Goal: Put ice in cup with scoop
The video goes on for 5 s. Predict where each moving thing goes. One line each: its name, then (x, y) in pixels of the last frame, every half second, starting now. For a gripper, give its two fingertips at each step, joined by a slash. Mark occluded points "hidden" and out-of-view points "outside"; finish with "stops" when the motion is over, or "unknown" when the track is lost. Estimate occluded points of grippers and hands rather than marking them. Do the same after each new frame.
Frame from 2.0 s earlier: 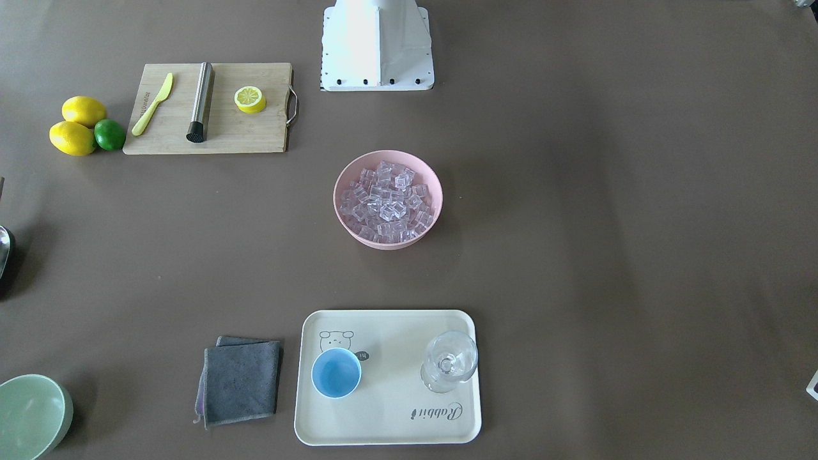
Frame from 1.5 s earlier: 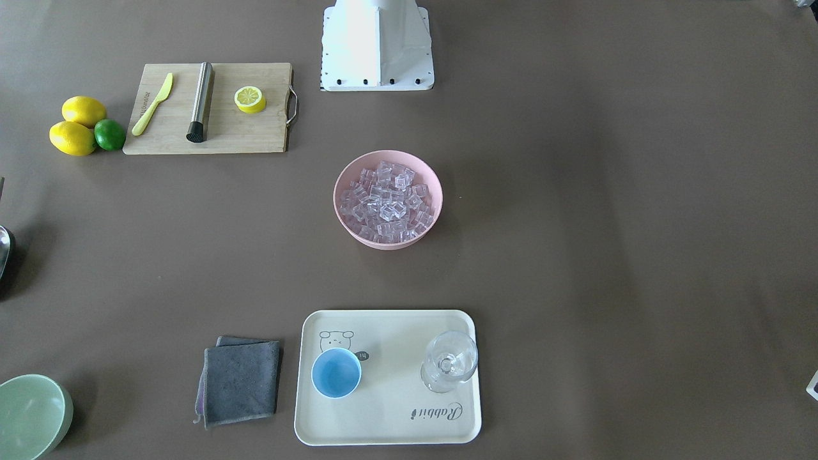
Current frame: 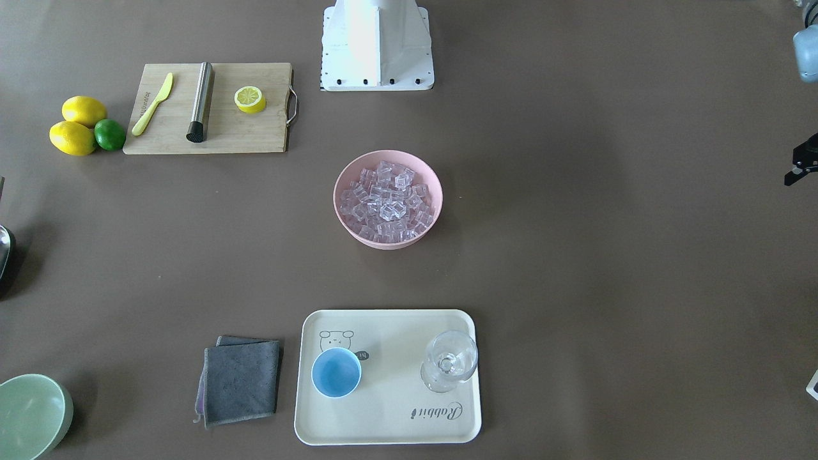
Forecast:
metal ice scoop: (3, 243) (3, 243) (3, 243) (3, 243) (4, 243) (7, 242) (12, 242) (33, 246) (61, 240) (112, 228) (171, 214)
robot's left gripper: outside/(793, 179) (772, 223)/(720, 192) (670, 228)/(630, 187) (596, 224)/(568, 179) (553, 223)/(535, 179) (521, 224)/(511, 181) (500, 240)/(496, 198) (478, 258)/(476, 216) (459, 252)/(455, 209) (455, 247)/(450, 206) (448, 242)/(444, 201)
robot's right gripper: outside (4, 192)/outside (16, 195)/outside (29, 197)/outside (20, 193)/outside (14, 190)/(4, 191) (25, 184)/(14, 186) (43, 190)/(32, 194) (61, 182)/(49, 188) (88, 171)/(76, 177) (145, 150)/(133, 158)

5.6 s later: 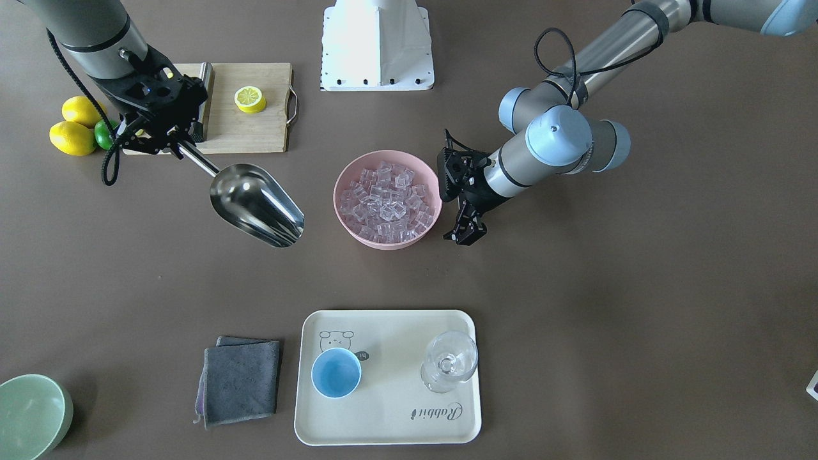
metal ice scoop: (244, 197) (268, 172) (290, 151) (296, 155) (301, 158) (305, 160) (303, 155) (293, 143) (309, 158) (324, 173) (333, 181)
robot's right gripper: (191, 147)/(181, 155) (208, 119)/(201, 128) (227, 102)/(222, 110) (236, 101)/(232, 110) (246, 112)/(243, 121) (267, 126)/(264, 136) (239, 103)/(236, 112) (238, 92)/(235, 101) (260, 109)/(258, 118) (272, 126)/(269, 135) (290, 136)/(288, 145)

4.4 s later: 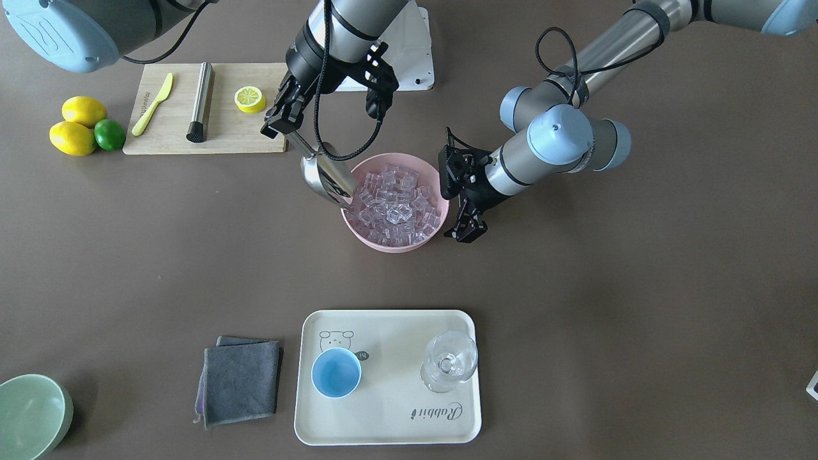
metal ice scoop: (322, 171) (331, 179) (340, 187) (347, 194) stops
robot's right gripper: (270, 125)/(268, 134) (286, 134)/(284, 143) (298, 148)/(295, 157) (284, 159)/(282, 168) (285, 171)/(282, 180) stops

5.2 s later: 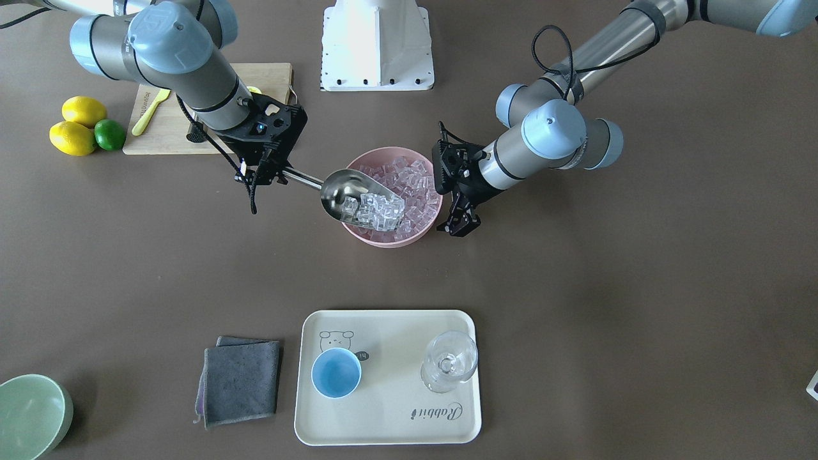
metal ice scoop: (348, 197) (346, 193) (340, 194) (314, 225) (295, 268) (280, 304) (286, 310) (291, 317) (289, 320) (285, 322) (284, 326)
portion of clear ice cubes: (376, 211) (373, 208) (367, 210) (339, 245) (317, 289) (300, 326) (306, 332) (312, 337) (309, 341) (305, 343) (305, 349)
robot's left gripper: (437, 230)/(433, 189) (452, 232)/(447, 191) (462, 237)/(456, 196) (511, 249)/(499, 205) (592, 275)/(564, 233) (734, 279)/(685, 245) outside/(781, 226) outside outside outside outside
robot's right gripper: (290, 171)/(285, 180) (294, 162)/(289, 172) (285, 162)/(279, 172) (261, 185)/(254, 194) (237, 226)/(228, 235) (235, 249)/(225, 258) (242, 259)/(232, 268) (241, 255)/(231, 264) (233, 248)/(223, 257) (229, 248)/(218, 257) (227, 254)/(216, 263)

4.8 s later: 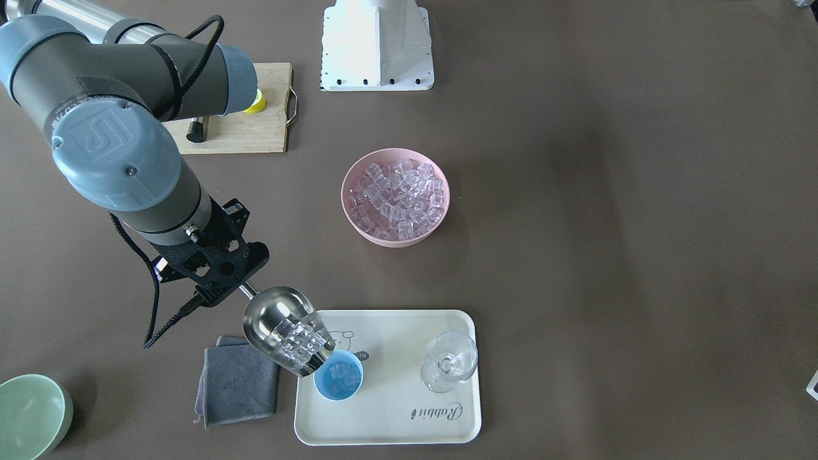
metal ice scoop: (282, 323) (287, 332) (276, 326) (264, 319) (219, 307) (143, 290) hidden hidden hidden hidden hidden
portion of clear ice cubes: (302, 345) (310, 356) (321, 364) (332, 372) (340, 378) stops
robot's right gripper: (227, 252)/(216, 261) (228, 260)/(217, 269) (224, 263)/(213, 273) (223, 259)/(212, 270) (168, 234)/(155, 243) (85, 193)/(70, 196) (16, 182)/(3, 183) outside outside outside outside

